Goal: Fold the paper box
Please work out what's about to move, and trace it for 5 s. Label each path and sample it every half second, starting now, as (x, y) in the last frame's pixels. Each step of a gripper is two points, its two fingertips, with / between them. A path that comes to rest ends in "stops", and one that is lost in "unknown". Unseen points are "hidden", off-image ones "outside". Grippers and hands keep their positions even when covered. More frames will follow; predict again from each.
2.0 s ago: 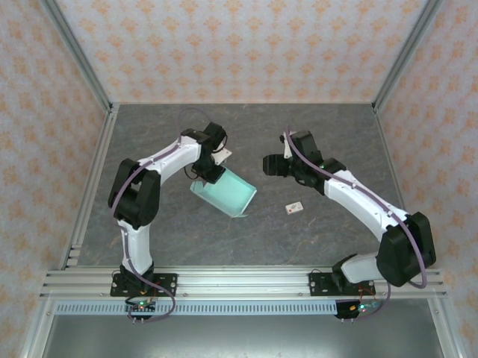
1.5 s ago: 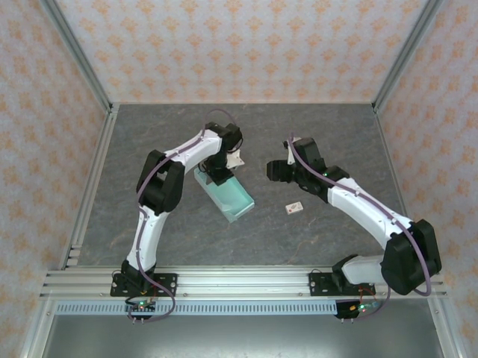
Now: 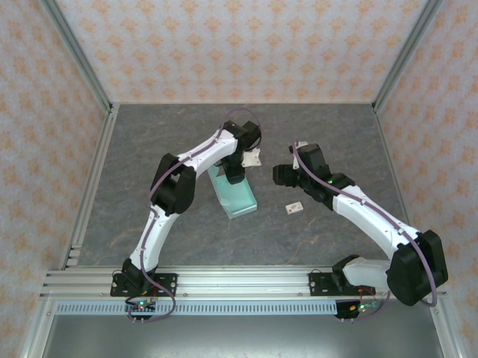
mint green paper box: (233, 191) (233, 191) (226, 190) (212, 188) (198, 186) (198, 186) (198, 186) (203, 179) (212, 171) (229, 168) (227, 169)
robot's left gripper: (229, 171)/(233, 181) (235, 150)/(243, 161) (178, 138)/(194, 139) (142, 162)/(159, 157) (136, 166)/(154, 159) (138, 166)/(155, 159) (138, 166)/(156, 159) (140, 166)/(157, 160) (141, 166)/(159, 160) stops
robot's right gripper: (278, 171)/(296, 169) (262, 191)/(277, 191) (239, 207)/(249, 208) (211, 208)/(221, 208) (220, 179)/(236, 175) (216, 181)/(229, 175) (211, 177)/(218, 172) (214, 177)/(218, 174) (236, 175)/(240, 173) (256, 178)/(261, 177) (249, 181)/(255, 181)

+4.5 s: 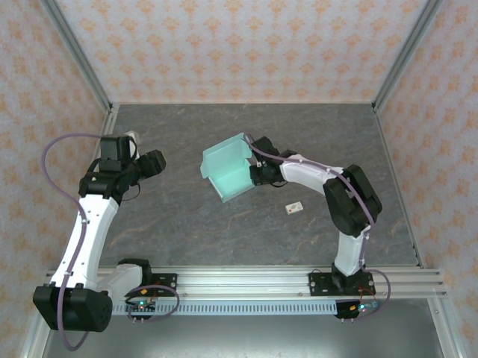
small white printed card: (294, 208) (294, 208) (294, 208) hidden hidden (288, 207) (278, 199) hidden hidden hidden (231, 183)
robot's left gripper: (143, 165)/(160, 159) (144, 164)/(160, 157) (154, 166)/(171, 161) (179, 170)/(196, 168) (180, 169)/(197, 167) (178, 169)/(196, 167) (176, 169)/(194, 167) (162, 173)/(180, 169) stops
robot's right gripper: (256, 178)/(261, 177) (249, 181)/(255, 181) (256, 179)/(270, 179) (289, 207)/(309, 211) (282, 210)/(299, 215) (282, 200)/(294, 204) (283, 198)/(290, 199) (235, 178)/(242, 175) (227, 181)/(234, 178) (226, 184)/(234, 179) (229, 179)/(240, 174)

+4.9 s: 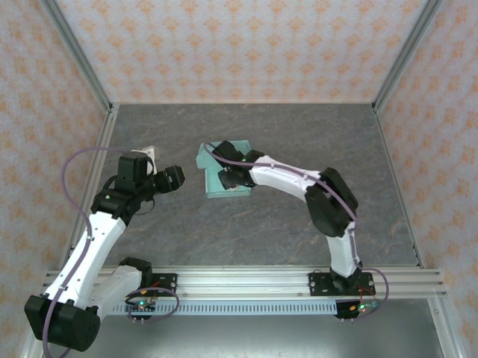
mint green paper box: (226, 169) (226, 169) (226, 169) (226, 169) (226, 168) (226, 167) (227, 167) (229, 169) (232, 174) (233, 178) (233, 181)
robot's left gripper: (162, 177)/(180, 173) (172, 176)/(190, 175) (184, 156)/(199, 160) (194, 152)/(205, 156) (201, 155)/(205, 157) (205, 156)/(205, 156) (205, 155)/(206, 155) (208, 159)/(208, 159) (209, 165)/(209, 165) (210, 170)/(210, 170) (209, 174)/(210, 174)
robot's right gripper: (227, 180)/(237, 175) (254, 162)/(268, 159) (245, 157)/(254, 155) (246, 155)/(251, 154) (246, 153)/(248, 153) (247, 153)/(248, 153) (247, 150)/(247, 150) (249, 153)/(249, 153) (250, 159)/(250, 159) (250, 163)/(250, 163) (251, 167)/(251, 167)

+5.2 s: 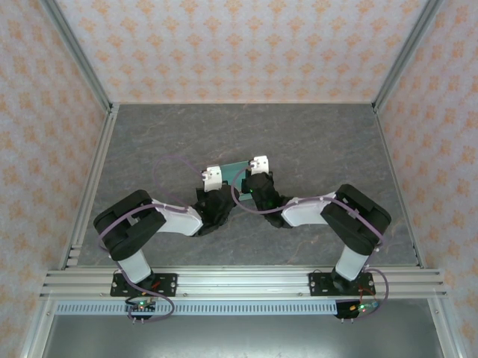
robot's left gripper: (209, 175)/(209, 175) (208, 176)/(208, 176) (208, 178)/(208, 178) (205, 182)/(208, 182) (199, 187)/(207, 186) (191, 193)/(208, 192) (178, 192)/(198, 189) (172, 168)/(192, 164) (194, 159)/(212, 155) (199, 168)/(212, 166) (202, 172)/(214, 170)

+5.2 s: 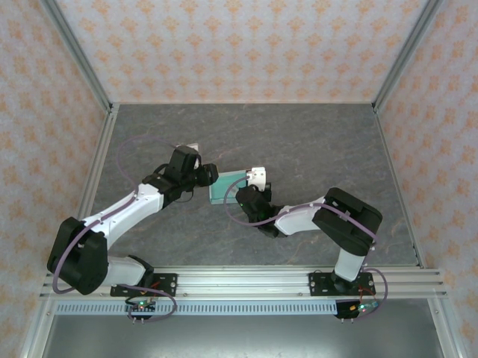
robot's left gripper: (202, 173)/(214, 171) (201, 179)/(213, 177) (201, 179)/(213, 178) (200, 180)/(212, 178) (200, 181)/(212, 179) (199, 189)/(211, 187) (203, 189)/(214, 187) (207, 192)/(218, 189) (202, 179)/(218, 177) (217, 161)/(233, 163) (224, 170)/(239, 172)
robot's right gripper: (253, 175)/(253, 175) (254, 182)/(262, 181) (254, 188)/(270, 185) (262, 176)/(282, 173) (250, 175)/(268, 173) (251, 184)/(265, 183) (252, 187)/(263, 187) (251, 188)/(261, 187) (254, 183)/(269, 181) (242, 221)/(255, 219) (241, 206)/(252, 207)

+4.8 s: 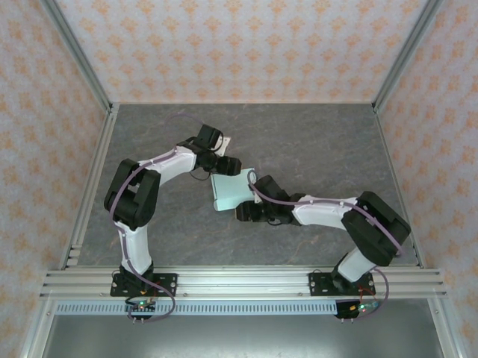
robot's left gripper: (223, 168)/(238, 170) (221, 178)/(236, 178) (218, 181)/(235, 182) (218, 180)/(229, 179) (219, 181)/(227, 180) (220, 181)/(227, 180) (223, 182)/(230, 181) (223, 183)/(231, 183) (225, 183)/(230, 183) stops
robot's right gripper: (238, 214)/(250, 213) (248, 196)/(259, 199) (251, 197)/(262, 202) (250, 196)/(256, 200) (251, 195)/(252, 196) (253, 188)/(253, 188) (254, 186)/(254, 186) (258, 192)/(258, 192) (259, 192)/(259, 192) (260, 189)/(260, 189) (258, 184)/(258, 184)

